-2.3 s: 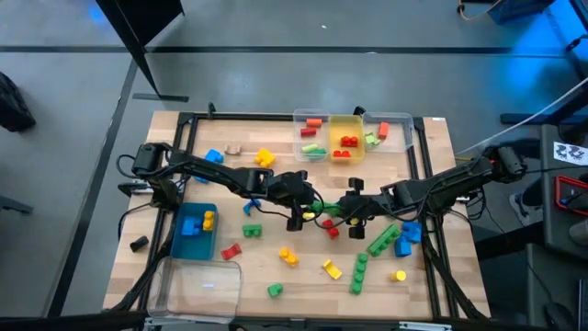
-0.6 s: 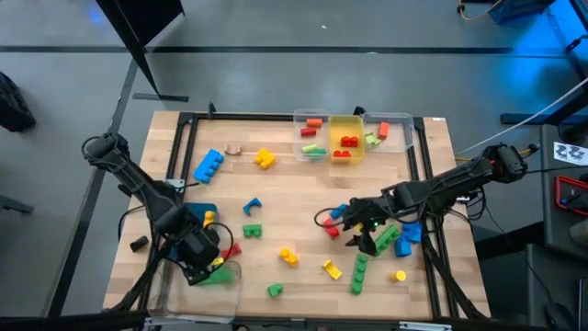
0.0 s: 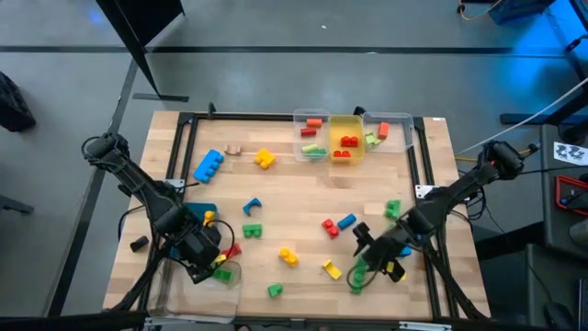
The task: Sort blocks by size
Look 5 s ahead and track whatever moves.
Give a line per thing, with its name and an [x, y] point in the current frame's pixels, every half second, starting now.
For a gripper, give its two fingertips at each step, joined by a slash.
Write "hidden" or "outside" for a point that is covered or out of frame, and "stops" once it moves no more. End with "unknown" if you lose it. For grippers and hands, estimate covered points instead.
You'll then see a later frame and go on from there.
long green block: [358, 274] [358, 274] [354, 273] [333, 264] [303, 236] [292, 218] [293, 217] [292, 216] [288, 217] [239, 252] [216, 278]
robot's left gripper: [195, 262]/[200, 273] [195, 262]/[202, 272] [197, 262]/[203, 273] [228, 257]/[230, 268] [263, 222]/[265, 235] [278, 212]/[279, 226] [283, 209]/[284, 223] [284, 211]/[285, 220] [283, 212]/[283, 220] [229, 244]/[228, 250] [197, 267]/[198, 275]
robot's right gripper: [365, 271]/[354, 257] [366, 268]/[353, 258] [363, 266]/[356, 259] [342, 268]/[337, 260] [310, 236]/[308, 227] [300, 225]/[300, 215] [300, 223]/[300, 213] [300, 223]/[299, 213] [299, 224]/[299, 211] [305, 231]/[304, 213] [308, 230]/[307, 213]

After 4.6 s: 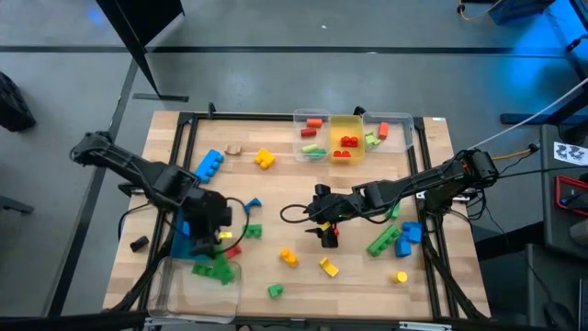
long green block: [221, 265] [215, 283] [208, 301] stops
red two-stud block: [331, 228] hidden hidden hidden [331, 228] hidden hidden hidden hidden hidden [338, 141]
robot's left gripper: [214, 253]/[213, 259] [196, 269]/[199, 278] [201, 271]/[203, 280] [219, 262]/[219, 272] [222, 259]/[222, 270] [223, 258]/[223, 268] [231, 250]/[232, 260] [249, 228]/[250, 239] [260, 205]/[260, 217] [260, 198]/[262, 208] [256, 194]/[261, 203]
robot's right gripper: [306, 230]/[304, 213] [308, 230]/[307, 213] [319, 222]/[324, 207] [328, 227]/[337, 215] [325, 227]/[334, 216] [323, 234]/[331, 222] [320, 229]/[324, 222] [322, 183]/[325, 175] [338, 142]/[342, 135] [340, 134]/[346, 126] [347, 133]/[352, 124]

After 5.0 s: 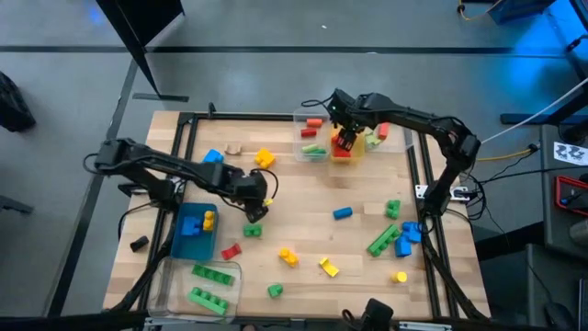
robot's left gripper: [256, 194]/[261, 203] [250, 200]/[255, 209] [255, 203]/[257, 208] [285, 204]/[286, 204] [304, 187]/[304, 188] [310, 185]/[310, 186] [310, 185]/[310, 186] [310, 187]/[311, 190] [309, 183]/[312, 190] [309, 181]/[311, 188] [308, 186]/[310, 193]
robot's right gripper: [347, 133]/[352, 124] [356, 128]/[361, 118] [363, 137]/[368, 128] [345, 176]/[346, 165] [322, 180]/[326, 168] [312, 187]/[315, 176] [311, 184]/[312, 180] [311, 183]/[311, 181] [320, 180]/[321, 179] [358, 146]/[358, 144] [393, 119]/[394, 117]

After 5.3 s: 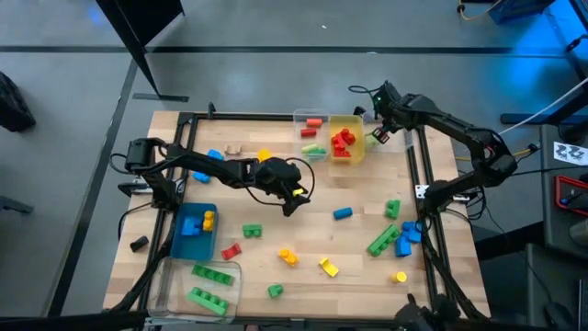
blue cylinder block: [343, 213] [343, 213] [343, 213] [343, 213] [343, 213] [341, 212] [334, 205] [322, 190] [311, 176] [310, 161] [310, 146]
robot's left gripper: [309, 194]/[310, 202] [308, 211]/[308, 220] [309, 205]/[309, 215] [309, 197]/[310, 206] [308, 198]/[309, 206] [308, 198]/[309, 206] [308, 198]/[309, 206] [308, 198]/[309, 206] [307, 196]/[309, 205] [299, 193]/[301, 201] [282, 191]/[284, 200]
robot's right gripper: [392, 123]/[394, 122] [390, 126]/[398, 119] [391, 142]/[397, 132] [363, 183]/[363, 172] [349, 213]/[347, 201] [346, 217]/[343, 206] [343, 217]/[342, 208] [331, 212]/[331, 204] [313, 180]/[313, 172] [312, 146]/[314, 138] [313, 144]/[315, 136]

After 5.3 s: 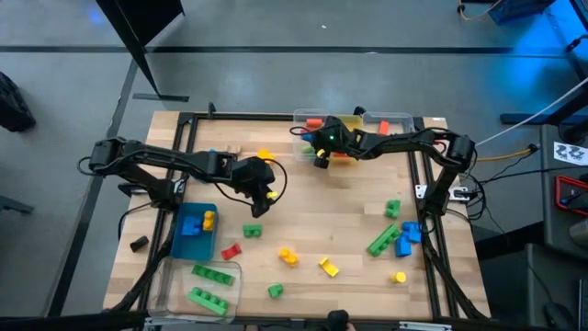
green two-stud block: [252, 231] [252, 231] [252, 231] [254, 231] [261, 232] [268, 233] [301, 210] [333, 157] [349, 133] [350, 138] [350, 143]
robot's left gripper: [273, 193]/[275, 202] [267, 205]/[268, 215] [257, 216]/[257, 226] [257, 220]/[257, 231] [256, 223]/[256, 233] [263, 229]/[263, 232] [305, 208]/[305, 211] [334, 150]/[334, 153] [347, 129]/[349, 133] stops
robot's right gripper: [312, 143]/[314, 135] [310, 145]/[315, 133] [308, 153]/[312, 140] [316, 207]/[315, 191] [330, 250]/[326, 234] [342, 271]/[336, 255] [348, 272]/[344, 256] [368, 266]/[368, 252] [374, 267]/[374, 253] [378, 245]/[384, 232] [390, 216]/[403, 209]

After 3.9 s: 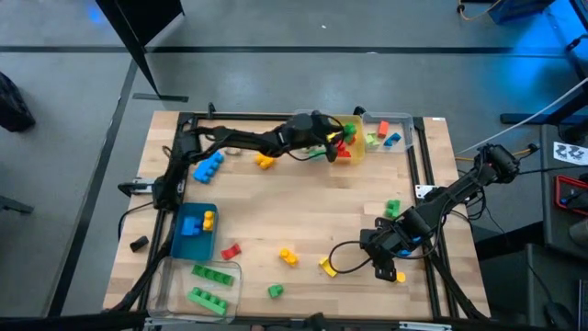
green two-stud block: [392, 209] hidden hidden hidden [379, 187] [379, 186] [379, 186] hidden [383, 188] [372, 184] [352, 177]
robot's left gripper: [347, 130]/[349, 134] [345, 130]/[348, 134] [348, 125]/[350, 129] [339, 147]/[340, 153] [334, 154]/[335, 160] [330, 156]/[331, 162] [307, 155]/[308, 161] [275, 174]/[276, 180] [269, 187]/[270, 193] stops
robot's right gripper: [373, 267]/[374, 252] [373, 255]/[377, 241] [393, 217]/[406, 209] [391, 212]/[404, 207] [388, 215]/[397, 211] [377, 209]/[383, 204] [376, 205]/[382, 200] [378, 202]/[390, 193] [375, 190]/[386, 182] [375, 195]/[386, 187] [368, 193]/[374, 187]

